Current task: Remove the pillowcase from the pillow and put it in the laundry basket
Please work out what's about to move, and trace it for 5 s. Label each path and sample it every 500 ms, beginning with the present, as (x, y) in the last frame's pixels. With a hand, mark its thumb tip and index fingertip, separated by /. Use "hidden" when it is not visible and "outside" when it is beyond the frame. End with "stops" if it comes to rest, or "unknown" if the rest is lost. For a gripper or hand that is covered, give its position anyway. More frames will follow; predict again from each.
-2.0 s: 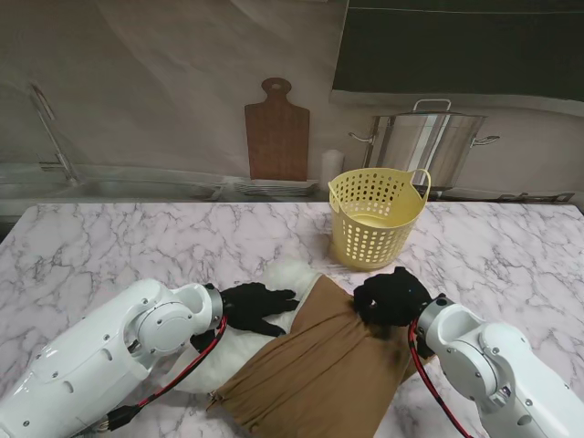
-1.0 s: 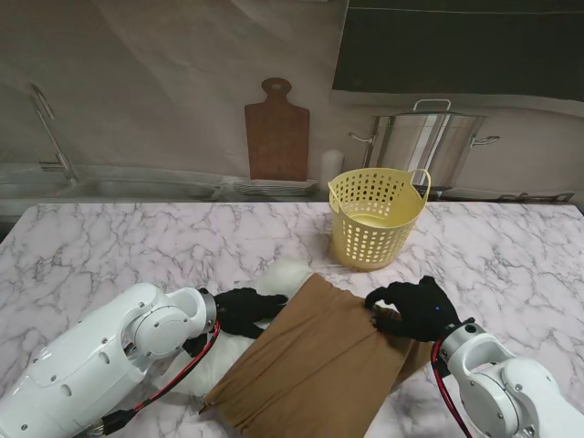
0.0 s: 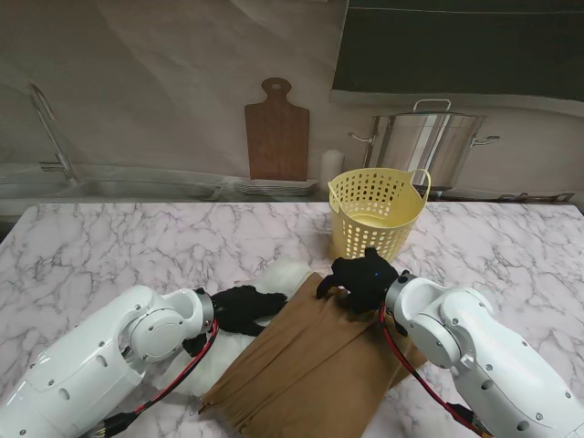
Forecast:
brown pillowcase: (315, 367) (317, 375) (318, 380) (314, 376) (312, 375) (312, 375) (314, 378) (314, 380) (308, 378) (302, 376) (299, 377)
white pillow: (277, 352) (278, 353) (278, 354) (276, 354) (276, 354) (276, 354) (276, 354) (275, 354) (271, 352) (267, 351) (265, 350)
left robot hand: (267, 332)/(289, 305) (270, 337)/(294, 310) (272, 340)/(298, 314) (271, 338)/(297, 313) (269, 337)/(295, 312) (270, 337)/(295, 312) (271, 337)/(298, 313) (270, 335)/(296, 311) (270, 329)/(295, 304) (271, 322)/(294, 296) (271, 318)/(293, 293)
right robot hand: (339, 302)/(318, 296) (350, 322)/(336, 313) (357, 336)/(345, 321) (352, 333)/(328, 300) (351, 330)/(330, 281) (350, 319)/(317, 282) (345, 317)/(334, 304) (353, 324)/(342, 309) (347, 321)/(338, 306) (341, 319)/(334, 303) (344, 322)/(338, 305)

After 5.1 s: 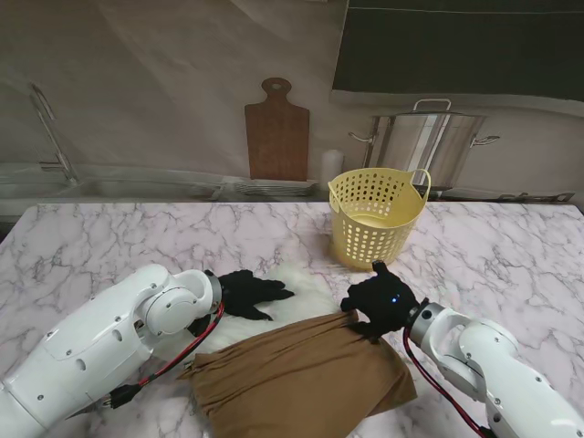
brown pillowcase: (300, 378) (301, 378) (297, 365) (299, 363) (305, 367) (307, 379) (306, 379) (304, 368) (303, 360) (308, 367) (302, 364)
left robot hand: (271, 319)/(293, 294) (265, 319)/(287, 294) (243, 317)/(263, 287) (243, 293)/(260, 265) (265, 319)/(286, 295) (271, 328)/(292, 303) (262, 324)/(281, 298) (255, 299)/(270, 273) (267, 268)/(276, 245) (278, 314)/(296, 291) (262, 300)/(274, 272)
right robot hand: (349, 326)/(344, 308) (366, 326)/(349, 308) (333, 287)/(324, 275) (325, 288)/(318, 275) (333, 295)/(327, 281) (361, 325)/(348, 310) (358, 323)/(346, 309) (338, 299)/(329, 286) (318, 274)/(311, 261) (329, 292)/(324, 279) (326, 289)/(320, 277)

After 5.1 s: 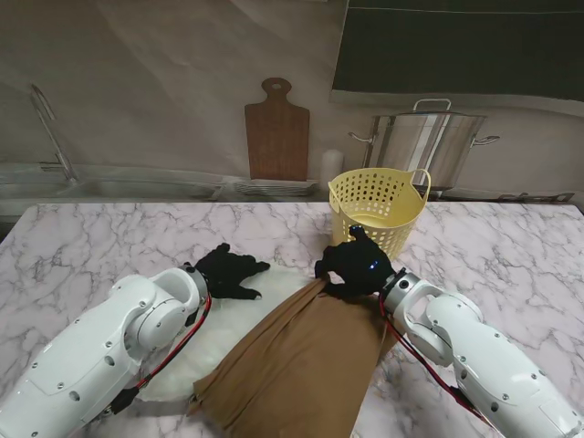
brown pillowcase: (300, 363) (301, 359) (304, 359) (305, 368) (312, 380) (311, 376) (307, 373) (311, 374) (309, 361) (315, 349) (316, 349)
white pillow: (266, 350) (269, 344) (272, 343) (273, 346) (276, 349) (275, 349) (274, 350) (278, 351) (276, 347) (280, 339) (280, 336)
left robot hand: (259, 296)/(269, 266) (243, 279)/(254, 250) (257, 316)/(279, 275) (257, 328)/(284, 294) (265, 333)/(291, 301) (264, 330)/(291, 299) (268, 326)/(296, 299) (266, 326)/(292, 297) (246, 317)/(263, 288) (248, 296)/(259, 270) (251, 336)/(272, 296)
right robot hand: (325, 288)/(318, 276) (325, 280)/(318, 267) (324, 278)/(318, 265) (336, 300)/(329, 287) (367, 325)/(359, 314) (350, 324)/(339, 298) (312, 329)/(301, 282) (325, 348)/(318, 339) (314, 319)/(304, 314) (318, 305)/(308, 302) (323, 308)/(313, 303)

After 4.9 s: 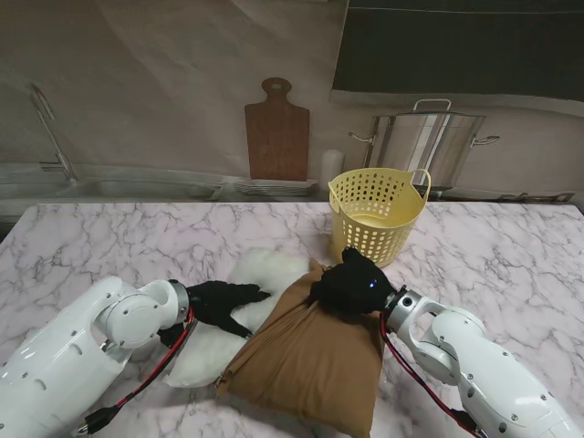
brown pillowcase: (315, 349) (321, 354) (326, 359) (323, 361) (323, 365) (322, 365) (320, 363) (319, 363) (322, 366) (324, 369) (328, 368)
left robot hand: (250, 336)/(270, 296) (255, 337)/(278, 300) (254, 338)/(278, 302) (249, 341)/(274, 301) (253, 341)/(278, 303) (240, 324)/(259, 286) (270, 263)/(282, 238) (295, 321)/(314, 299) (286, 338)/(307, 312) (276, 343)/(297, 314) (272, 345)/(292, 315)
right robot hand: (319, 305)/(309, 300) (343, 321)/(334, 316) (359, 332)/(349, 324) (350, 335)/(332, 319) (344, 341)/(333, 315) (343, 339)/(335, 315) (339, 340)/(330, 314) (336, 341)/(328, 315) (351, 349)/(345, 323) (365, 354)/(363, 329) (376, 348)/(374, 323)

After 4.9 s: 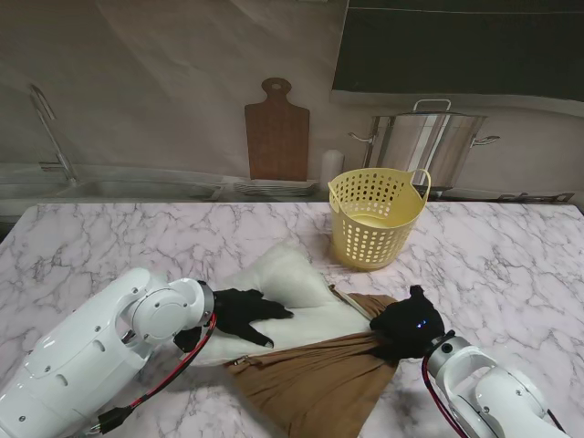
brown pillowcase: (327, 369) (331, 366) (329, 364) (328, 363) (327, 363) (327, 362) (327, 362) (326, 362) (321, 358) (312, 353) (306, 351)
white pillow: (287, 330) (292, 331) (291, 334) (289, 336) (286, 338) (285, 338) (285, 337) (284, 335) (279, 333) (271, 332) (264, 334)
left robot hand: (272, 345)/(293, 315) (259, 338)/(279, 308) (231, 323)/(247, 294) (235, 318)/(250, 290) (287, 328)/(301, 300) (309, 335)/(324, 309) (288, 337)/(305, 310) (271, 336)/(287, 307) (260, 330)/(275, 301) (255, 320)/(269, 290) (267, 314)/(283, 288)
right robot hand: (373, 350)/(371, 326) (379, 341)/(376, 317) (372, 335)/(366, 315) (366, 331)/(357, 313) (360, 329)/(350, 312) (361, 332)/(352, 314) (372, 336)/(364, 319) (380, 337)/(372, 319) (379, 331)/(368, 311) (361, 322)/(341, 295) (335, 328)/(316, 296)

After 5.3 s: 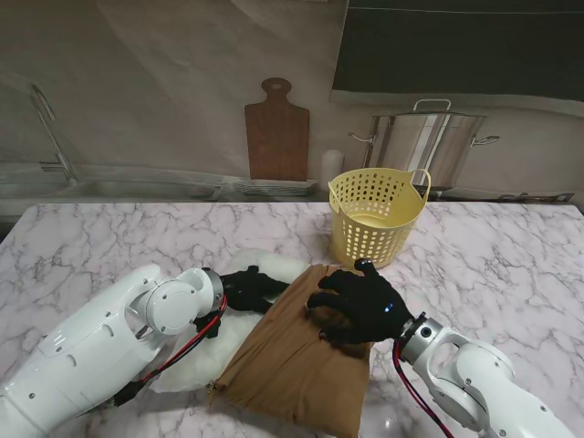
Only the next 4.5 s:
brown pillowcase: (304, 349) (308, 347) (335, 343) (349, 341) (341, 338) (333, 335) (325, 332) (326, 322) (331, 314) (344, 310)
white pillow: (261, 335) (265, 332) (283, 329) (293, 328) (288, 327) (284, 326) (279, 325) (281, 314) (287, 309) (295, 310)
yellow laundry basket: (375, 218) (375, 218) (375, 218) (375, 218) (375, 218) (375, 217) (375, 217) (377, 214) (379, 209) (379, 203)
left robot hand: (276, 311)/(295, 289) (282, 305)/(300, 287) (289, 309)/(299, 289) (286, 307)/(297, 289) (281, 318)/(291, 301) (276, 330)/(285, 313) (271, 341)/(279, 325) (275, 332)/(287, 310) (282, 326)/(296, 304) (282, 333)/(300, 308)
right robot hand: (321, 335)/(308, 305) (297, 369)/(278, 351) (342, 377)/(334, 365) (369, 376)/(363, 362) (356, 369)/(352, 355) (344, 363)/(340, 348) (331, 356)/(328, 341) (320, 354)/(300, 336) (295, 366)/(273, 344) (313, 369)/(314, 352)

